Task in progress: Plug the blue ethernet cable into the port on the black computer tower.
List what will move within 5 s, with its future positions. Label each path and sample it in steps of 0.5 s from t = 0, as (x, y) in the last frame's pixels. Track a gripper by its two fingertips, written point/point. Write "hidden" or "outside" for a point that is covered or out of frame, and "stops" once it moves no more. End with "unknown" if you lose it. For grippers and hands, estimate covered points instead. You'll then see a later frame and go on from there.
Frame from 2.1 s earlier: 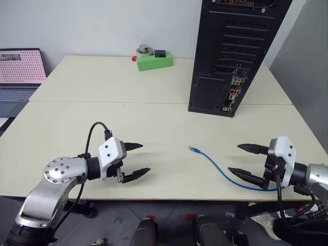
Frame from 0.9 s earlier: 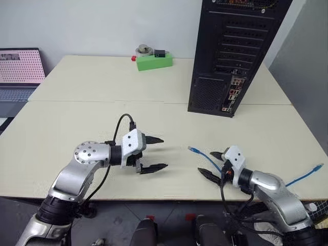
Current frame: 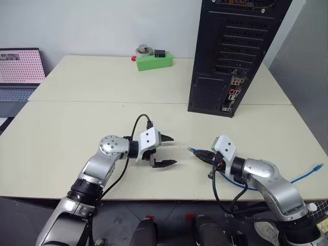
blue ethernet cable: (255, 174) (255, 174) (253, 173) (247, 171) (243, 171) (243, 171) (243, 171) (244, 171) (245, 172) (246, 173) (248, 174)
left gripper: (174, 140)/(177, 161) (173, 140)/(176, 162) (175, 140)/(177, 163) (177, 141)/(178, 162) (177, 145)/(178, 158) (176, 151)/(177, 155) (176, 151)/(177, 157) (178, 152)/(178, 159) (179, 152)/(178, 157) (182, 153)/(181, 158) (187, 153)/(185, 158)
right gripper: (195, 150)/(193, 153) (203, 152)/(198, 160) (200, 154)/(199, 157) (194, 151)/(193, 154) (189, 154)/(188, 156) (190, 155)/(189, 157) (191, 155)/(190, 157) (191, 156)/(190, 158) (193, 157)/(191, 163) (195, 153)/(190, 164) (193, 150)/(188, 160)

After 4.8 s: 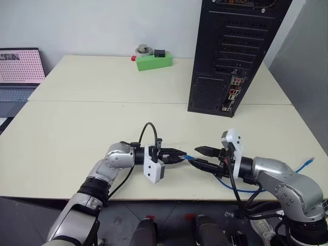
blue ethernet cable: (248, 174) (248, 173) (248, 173) (248, 172) (251, 159) (256, 153) (260, 150) stops
left gripper: (187, 154)/(184, 159) (187, 152)/(185, 157) (187, 150)/(185, 156) (187, 145)/(185, 158) (186, 124)/(192, 139) (185, 108)/(194, 120) (185, 101)/(194, 112) stops
right gripper: (194, 149)/(188, 160) (191, 151)/(187, 159) (189, 152)/(187, 156) (190, 150)/(189, 154) (210, 121)/(208, 123) (230, 101)/(227, 102) (235, 94)/(232, 95) (234, 93)/(231, 94) (234, 93)/(232, 94) (232, 92)/(230, 93) (233, 90)/(231, 91)

